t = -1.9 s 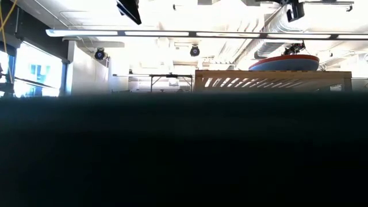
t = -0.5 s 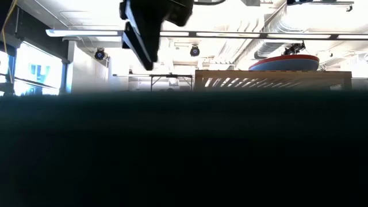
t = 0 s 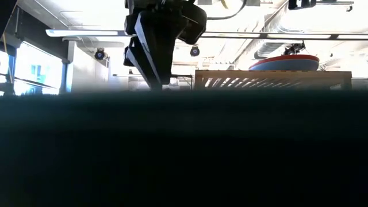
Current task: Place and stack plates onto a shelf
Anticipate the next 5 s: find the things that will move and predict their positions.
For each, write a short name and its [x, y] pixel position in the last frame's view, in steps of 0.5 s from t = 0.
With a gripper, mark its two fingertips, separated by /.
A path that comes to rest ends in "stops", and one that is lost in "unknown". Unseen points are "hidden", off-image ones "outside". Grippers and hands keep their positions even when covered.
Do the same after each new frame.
dark green plate: [184, 149] [184, 149] [184, 149] [184, 150] [184, 152] [165, 97] [141, 29] [118, 21] [120, 24] [131, 28] [144, 28]
robot's left gripper: [158, 94]/[164, 88] [171, 105]/[178, 98] [170, 129]/[178, 124] [168, 142]/[176, 139] [167, 145]/[167, 145] [156, 108]/[156, 108] [140, 57]/[140, 57] [117, 37]/[117, 37] [118, 39]/[118, 39] [124, 42]/[124, 42] [142, 41]/[142, 41]
robot's right gripper: outside outside outside outside outside outside outside outside outside [193, 9]/[198, 18] [196, 17]/[202, 25]

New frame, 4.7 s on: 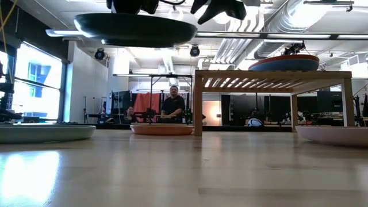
dark green plate: [136, 30] [149, 27] [163, 25] [166, 22] [167, 18] [166, 14] [173, 16] [210, 23] [250, 14] [285, 23] [289, 40]
robot's left gripper: [131, 42]/[131, 42] [146, 41]/[146, 40] [155, 39]/[155, 39] [157, 38]/[157, 38] [157, 39]/[158, 37] [157, 40]/[158, 35] [161, 33]/[162, 28] [156, 30]/[156, 26] [154, 36]/[155, 32] [156, 40]/[157, 37] [158, 41]/[159, 39]
robot's right gripper: [193, 14]/[199, 22] [198, 18]/[204, 26] [199, 20]/[206, 27] [204, 26]/[205, 26] [204, 27]/[204, 27] [204, 26]/[204, 26] [214, 29]/[214, 29] [243, 31]/[243, 31] [273, 15]/[273, 15] [312, 23]/[312, 23] [318, 44]/[318, 44]

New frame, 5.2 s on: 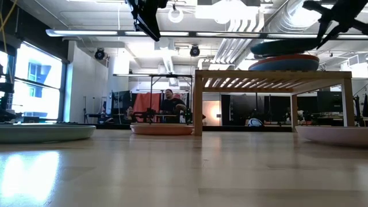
dark green plate: [286, 47] [284, 53] [284, 56] stops
robot's left gripper: [158, 41]/[159, 39] [158, 41]/[159, 39] [158, 41]/[159, 39] [159, 41]/[160, 38] [159, 41]/[160, 38] [159, 41]/[161, 38] [159, 40]/[161, 37] [158, 36]/[159, 32] [150, 32]/[151, 28] [150, 29]/[151, 24] [152, 27]/[156, 21]
robot's right gripper: [314, 48]/[314, 48] [311, 57]/[311, 57] [311, 57]/[313, 58] [306, 55]/[314, 58] [307, 52]/[316, 56] [312, 42]/[320, 46] [293, 29]/[299, 35] [268, 8]/[272, 16] outside outside outside

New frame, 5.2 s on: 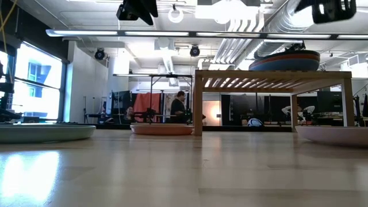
pink plate: [346, 136] [346, 136] [346, 136] [346, 136] [346, 135] [347, 132] [344, 116] [323, 82] [291, 40] [269, 12] [263, 8]
robot's right gripper: outside/[298, 9] [302, 45]/[308, 56] [335, 94]/[342, 96] [335, 124]/[340, 123] [342, 145]/[346, 141] [357, 144]/[357, 143] [351, 112]/[351, 112] [312, 46]/[312, 47] outside outside outside

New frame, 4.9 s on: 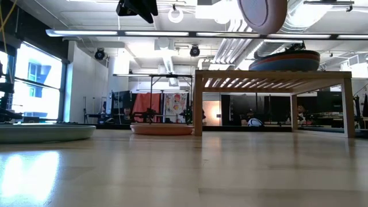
pink plate: [262, 3] [271, 24] [278, 43] [279, 52] [283, 51] [285, 54] [283, 56] [282, 53] [283, 51] [285, 52] [286, 54]
robot's right gripper: outside [273, 19]/[273, 19] [284, 40]/[284, 40] [285, 55]/[285, 55] [288, 51]/[288, 51] [292, 54]/[292, 54] [291, 56]/[290, 56] [289, 52]/[288, 51] [291, 42]/[290, 41] [292, 50]/[290, 49] [298, 51]/[297, 51]

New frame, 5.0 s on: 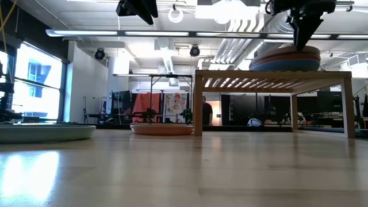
orange plate: [162, 129] [162, 129] [162, 129] [162, 129] [162, 129] [162, 129] [162, 129] [162, 129] [162, 129] [162, 129] [152, 120]
robot's left gripper: [152, 25]/[155, 19] [152, 25]/[155, 19] [149, 27]/[152, 22] [136, 58]/[137, 55] [139, 87]/[136, 87] [144, 101]/[141, 103] [140, 111]/[137, 113] [142, 120]/[138, 122] [145, 127]/[141, 130] [143, 133]/[140, 134] [136, 131]/[136, 131]
robot's right gripper: [298, 51]/[297, 51] [298, 51]/[297, 51] [286, 34]/[285, 34] [281, 10]/[282, 12] [281, 10]/[282, 12] [279, 10]/[280, 13] [275, 9]/[276, 12] stops

